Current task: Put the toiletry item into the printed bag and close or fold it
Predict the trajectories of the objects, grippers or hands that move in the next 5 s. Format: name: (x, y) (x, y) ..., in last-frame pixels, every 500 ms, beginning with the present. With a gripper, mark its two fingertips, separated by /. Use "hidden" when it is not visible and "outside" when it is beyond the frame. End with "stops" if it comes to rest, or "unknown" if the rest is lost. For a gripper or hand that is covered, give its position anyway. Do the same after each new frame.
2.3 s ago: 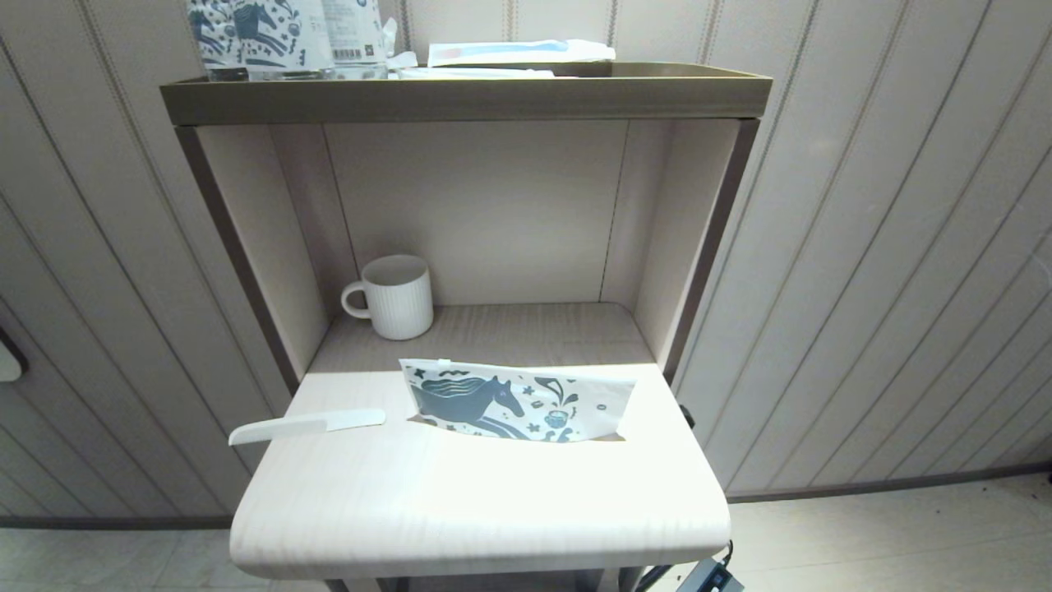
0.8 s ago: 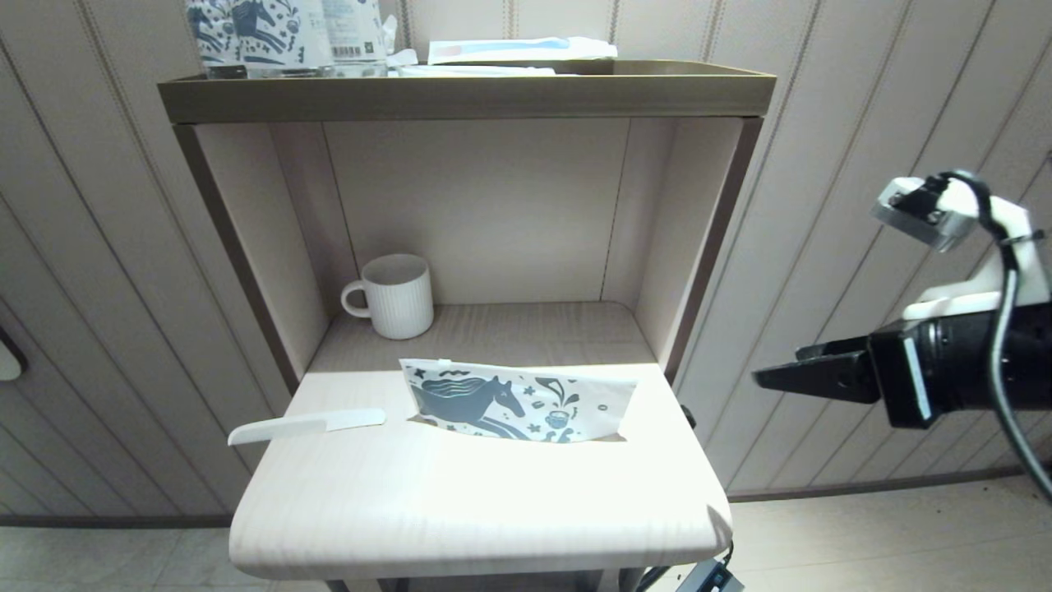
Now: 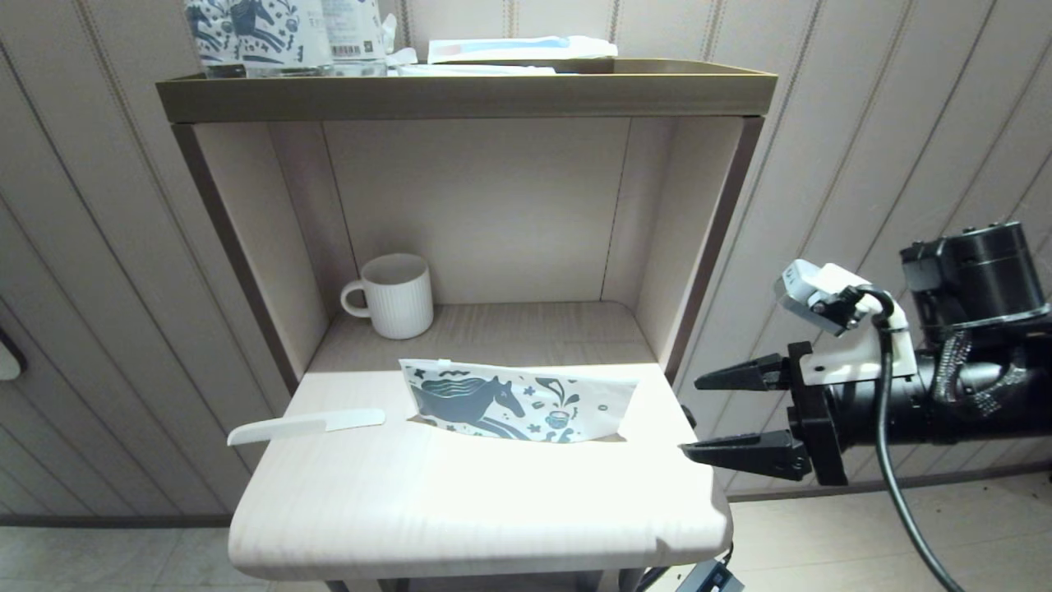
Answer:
horse-printed zip pouch: (513, 403) (513, 403) (513, 403) (513, 403) (509, 402) (506, 401) (508, 398) (517, 382) (546, 371) (586, 396) (589, 433)
robot's left gripper: outside outside outside outside outside outside outside outside outside outside (131, 377)/(130, 380)
robot's right gripper: (685, 452)/(698, 384) (638, 419)/(658, 364) (595, 430)/(616, 373) (572, 436)/(593, 379) (566, 436)/(590, 380) (562, 437)/(586, 380) (570, 416)/(580, 393) (575, 406)/(576, 404) (603, 392)/(604, 390) (690, 442)/(690, 439) (745, 496)/(744, 491)

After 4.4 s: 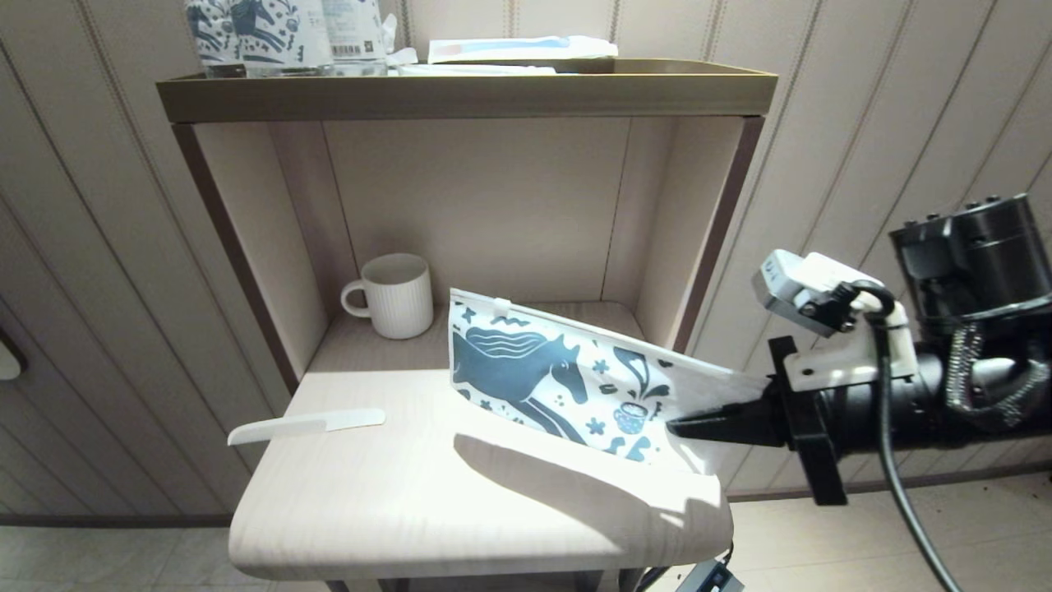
horse-printed zip pouch: (585, 388) (588, 425) (591, 462) (565, 425) (534, 376) (510, 344) (498, 351) (496, 360) (535, 379) (497, 393) (449, 406)
robot's left gripper: outside (102, 403)/(101, 406) (273, 337)/(271, 339) (340, 324)/(339, 326) (352, 335)/(351, 336) (357, 349)/(355, 355) (357, 329)/(337, 395) (367, 333)/(341, 437) (332, 290)/(316, 383) (357, 318)/(320, 433) (385, 371)/(339, 534)
robot's right gripper: (668, 427)/(669, 424) (739, 485)/(739, 480) (716, 508)/(715, 503) (635, 410)/(636, 406) (612, 394)/(613, 390) (604, 360)/(606, 356) (602, 371)/(603, 366) (585, 394)/(586, 390) (652, 410)/(653, 405) (608, 421)/(609, 416) (552, 423)/(553, 418)

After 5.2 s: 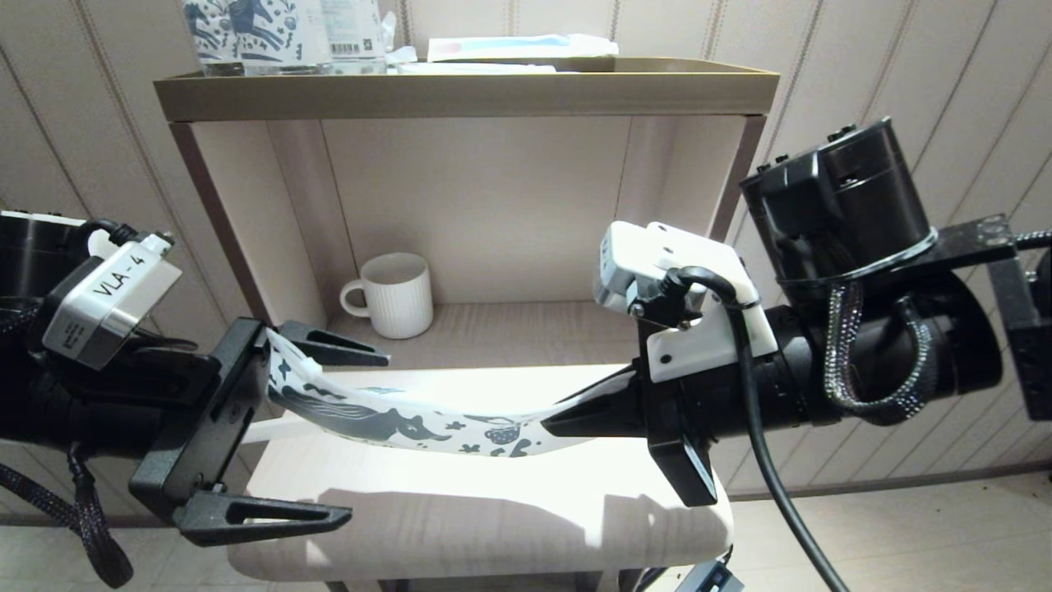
horse-printed zip pouch: (444, 413) (449, 417) (448, 419) (447, 426) (443, 424) (442, 417) (443, 417) (442, 424) (443, 434) (461, 474) (457, 499)
robot's left gripper: (390, 358)/(351, 517) (374, 346)/(338, 493) (369, 345)/(342, 473) (369, 336)/(339, 460) (372, 343)/(342, 462) (361, 382)/(354, 411) (362, 408)/(361, 411) (363, 416)/(362, 419) (361, 422)/(360, 426) (375, 457)/(374, 460) (379, 475)/(378, 478)
robot's right gripper: (543, 427)/(544, 423) (548, 439)/(549, 434) (563, 431)/(564, 426) (563, 441)/(563, 436) (551, 438)/(552, 433) (548, 436)/(548, 431) (542, 441)/(542, 436) (545, 434)/(546, 429) (548, 456)/(560, 405) (570, 464)/(590, 362) (559, 445)/(587, 319)

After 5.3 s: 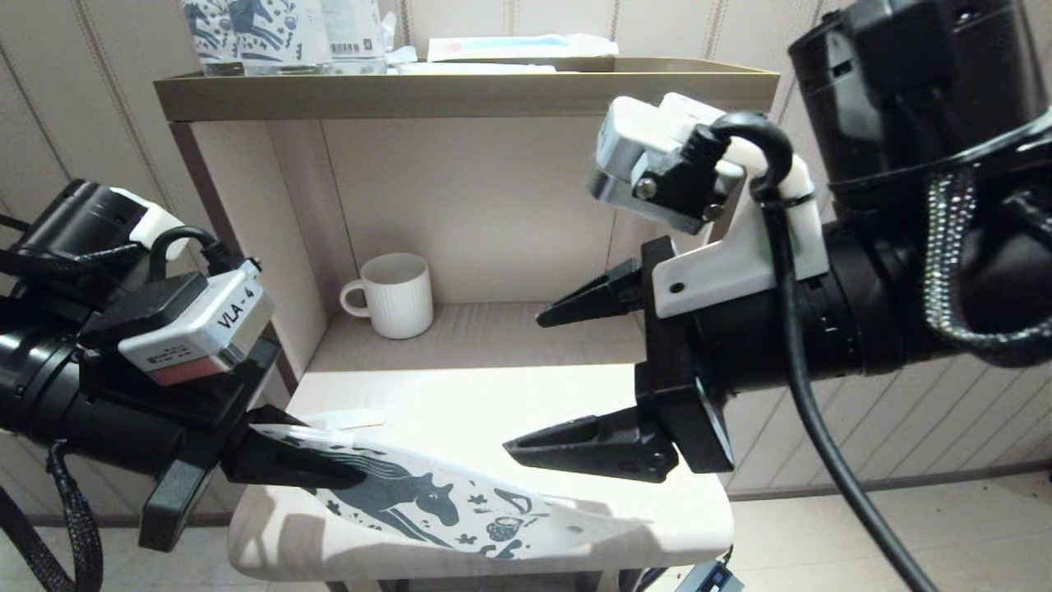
horse-printed zip pouch: (441, 497) (438, 472) (436, 431) (429, 395) (437, 398) (448, 402) (468, 445) (477, 458) stops
robot's left gripper: (365, 471)/(364, 474) (368, 457)/(367, 461) (370, 412)/(370, 415) (370, 384)/(370, 387) (373, 383)/(373, 387) (389, 385)/(389, 388) (407, 417)/(407, 420) (413, 431)/(413, 434) stops
robot's right gripper: (501, 457)/(539, 320) (422, 500)/(477, 330) (416, 506)/(472, 339) (428, 490)/(483, 326) (428, 489)/(482, 323) (408, 496)/(466, 326) (400, 495)/(458, 329) (377, 475)/(438, 321) (362, 463)/(426, 317) stops

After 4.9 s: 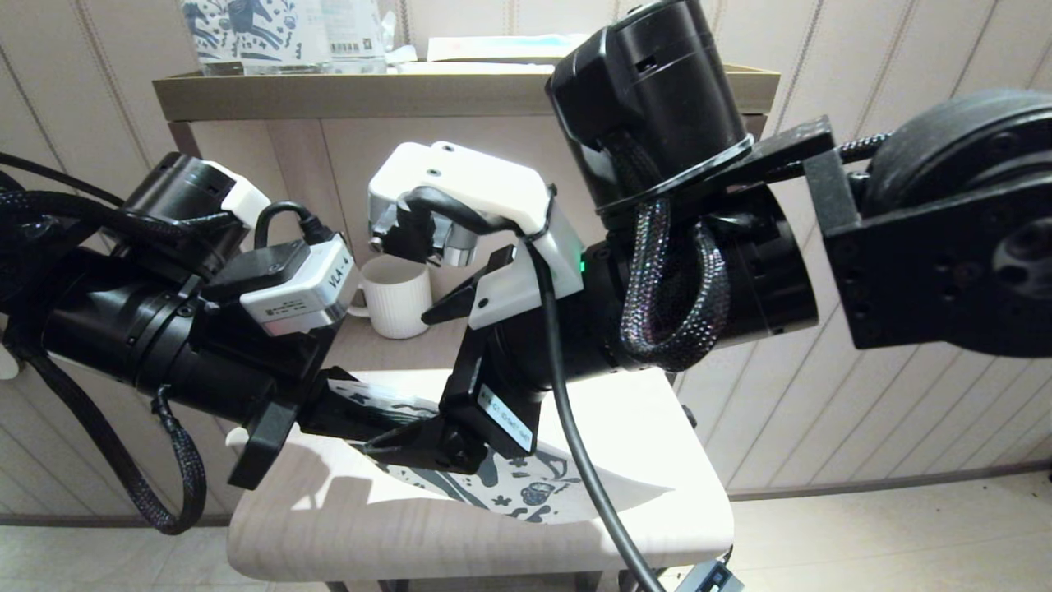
robot's right gripper: (357, 459)/(421, 319) (371, 436)/(416, 338) (395, 384)/(399, 376) (406, 388)/(410, 380) (462, 400)/(465, 392) (540, 423)/(542, 415) (607, 441)/(608, 434) (644, 454)/(645, 446) (636, 455)/(637, 447) (630, 453)/(631, 445) (625, 462)/(628, 442)

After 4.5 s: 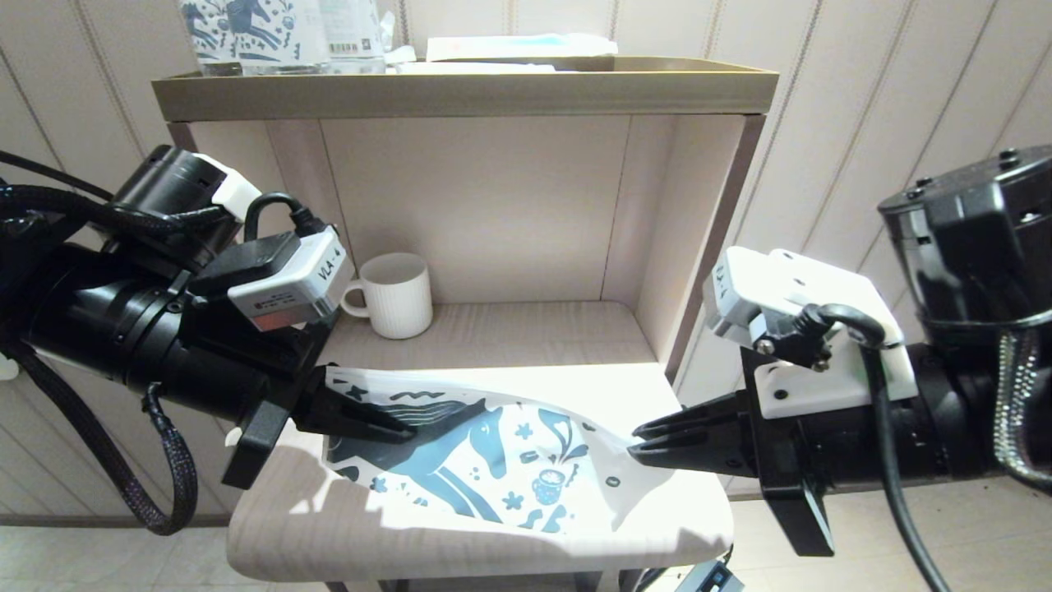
robot's right gripper: (631, 453)/(632, 446) (624, 470)/(629, 434) (623, 451)/(624, 445) (615, 465)/(620, 430) (618, 515)/(630, 420) (618, 516)/(634, 408) (609, 533)/(631, 420) (607, 544)/(629, 426) (599, 543)/(622, 427) (586, 526)/(609, 428) (593, 479)/(597, 464)

